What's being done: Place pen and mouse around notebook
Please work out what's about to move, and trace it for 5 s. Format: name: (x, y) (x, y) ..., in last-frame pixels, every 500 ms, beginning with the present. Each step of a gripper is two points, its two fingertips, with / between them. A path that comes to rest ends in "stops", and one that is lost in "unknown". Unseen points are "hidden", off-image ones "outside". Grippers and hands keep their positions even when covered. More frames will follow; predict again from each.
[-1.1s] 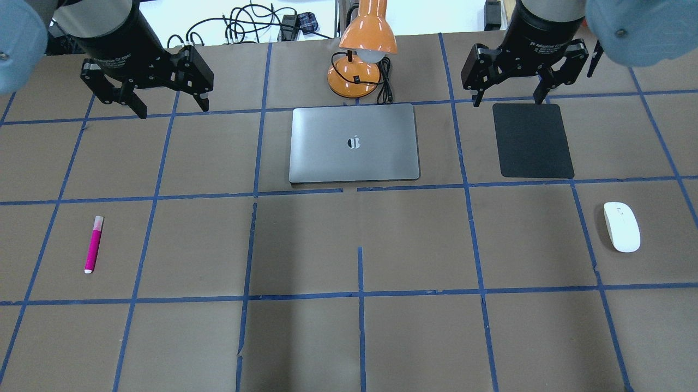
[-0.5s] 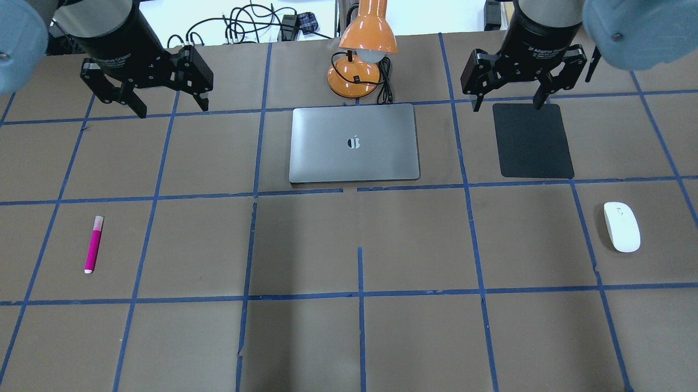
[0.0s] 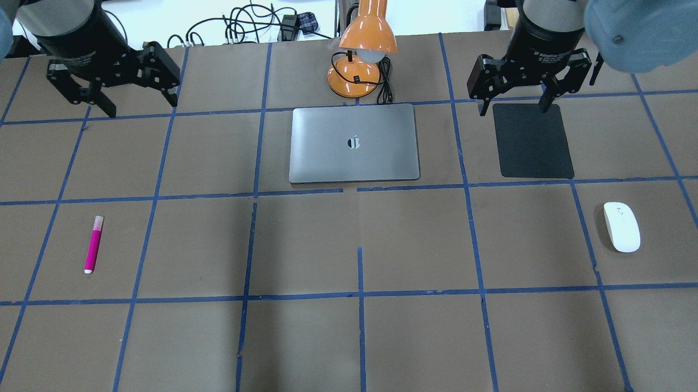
pink marker pen: (94, 244) (94, 244) (94, 244) (94, 244) (94, 244) (92, 245) (90, 241) (112, 212) (190, 193) (281, 206) (345, 226)
white computer mouse: (622, 226) (622, 226) (622, 226) (622, 226) (622, 226) (622, 226) (623, 207) (550, 144) (527, 125) (533, 130) (538, 144)
robot's left gripper: (118, 112)/(173, 102) (47, 151)/(96, 133) (45, 213)/(87, 206) (67, 246)/(106, 240) (77, 249)/(111, 244) (88, 246)/(100, 244) (86, 237)/(93, 236) (108, 211)/(115, 207) (186, 193)/(191, 187) (283, 209)/(285, 202) (343, 231)/(344, 224)
robot's right gripper: (483, 111)/(539, 109) (552, 136)/(603, 132) (602, 180)/(648, 177) (610, 217)/(652, 216) (603, 227)/(643, 226) (605, 226)/(635, 226) (600, 193)/(628, 191) (527, 137)/(554, 134) (512, 122)/(537, 119) (521, 132)/(546, 129) (525, 143)/(550, 142)

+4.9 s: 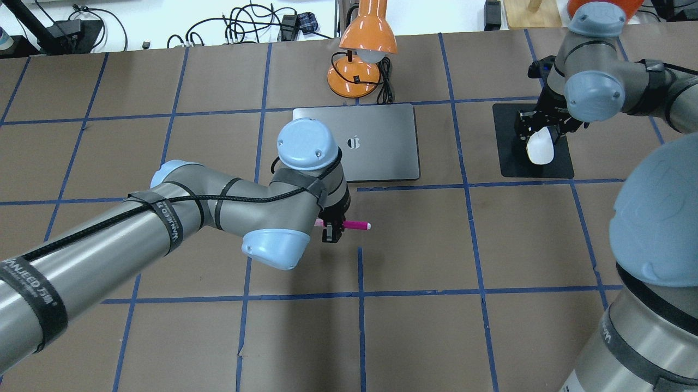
pink marker pen: (342, 224) (361, 237) (361, 242) (360, 247) stops
robot's left gripper: (337, 227)/(338, 220) (360, 240)/(361, 233) (358, 244)/(361, 218) (321, 215)/(347, 182) (219, 159)/(269, 147) (152, 132)/(207, 128) (147, 127)/(203, 125) (147, 126)/(202, 123) stops
robot's right gripper: (525, 143)/(551, 141) (521, 135)/(560, 134) (522, 114)/(565, 112) (523, 100)/(578, 98) (475, 107)/(533, 106) (450, 96)/(505, 95) (474, 86)/(530, 86) (468, 90)/(524, 89) stops

